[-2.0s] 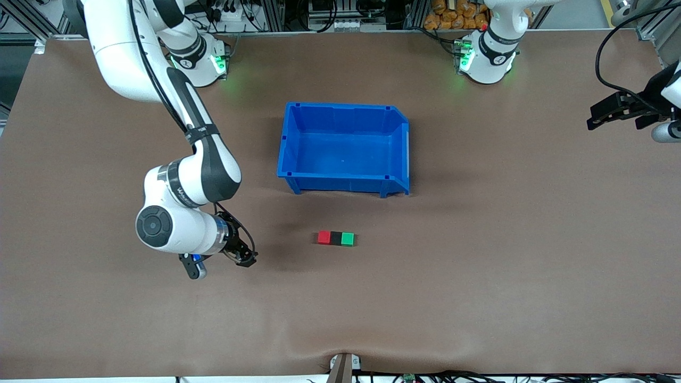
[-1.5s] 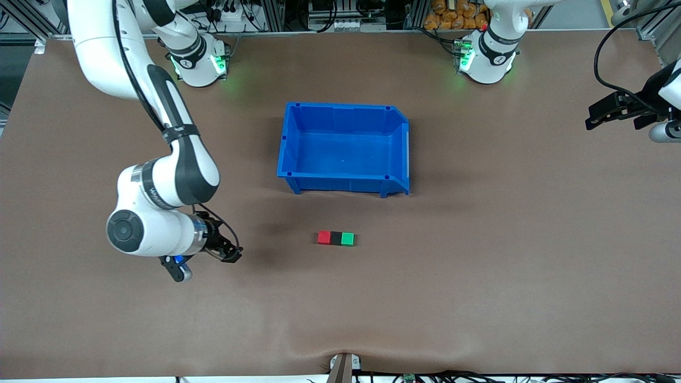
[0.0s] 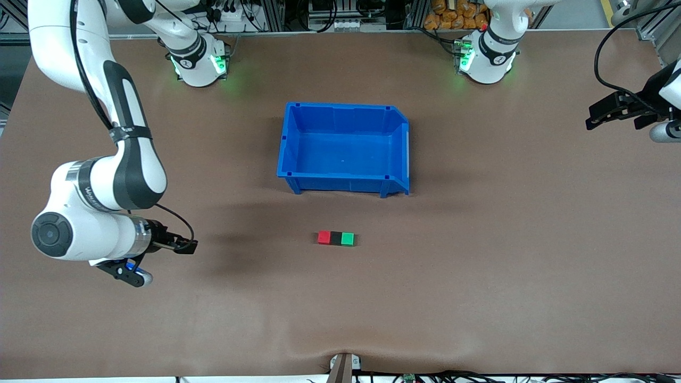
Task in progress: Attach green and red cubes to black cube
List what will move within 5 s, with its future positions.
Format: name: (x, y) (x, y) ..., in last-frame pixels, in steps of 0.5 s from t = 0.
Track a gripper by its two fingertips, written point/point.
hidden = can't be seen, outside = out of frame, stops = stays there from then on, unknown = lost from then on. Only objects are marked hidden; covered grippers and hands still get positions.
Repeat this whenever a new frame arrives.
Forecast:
left gripper: (193, 252)/(197, 243) (173, 248)/(178, 238) (158, 243)/(163, 234) (141, 238)/(147, 229) (126, 230)/(133, 223) (117, 220)/(124, 213) (110, 211)/(117, 204) (104, 198)/(110, 191) (97, 186)/(102, 178) (88, 171)/(92, 163) (82, 159)/(86, 151)

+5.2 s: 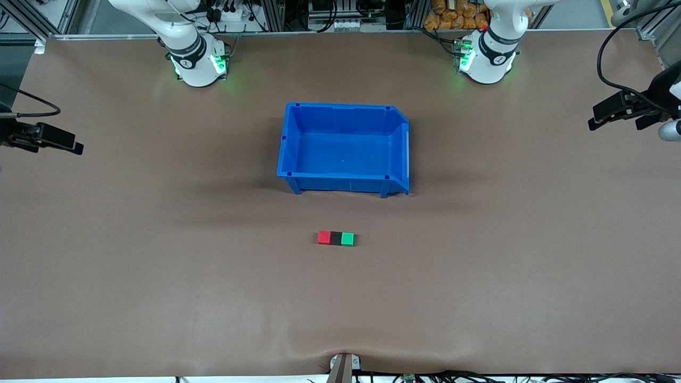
left gripper: (80, 154)/(83, 146) (85, 143)/(88, 136) (88, 135)/(92, 128) (84, 133)/(87, 126) (79, 134)/(82, 127) stops

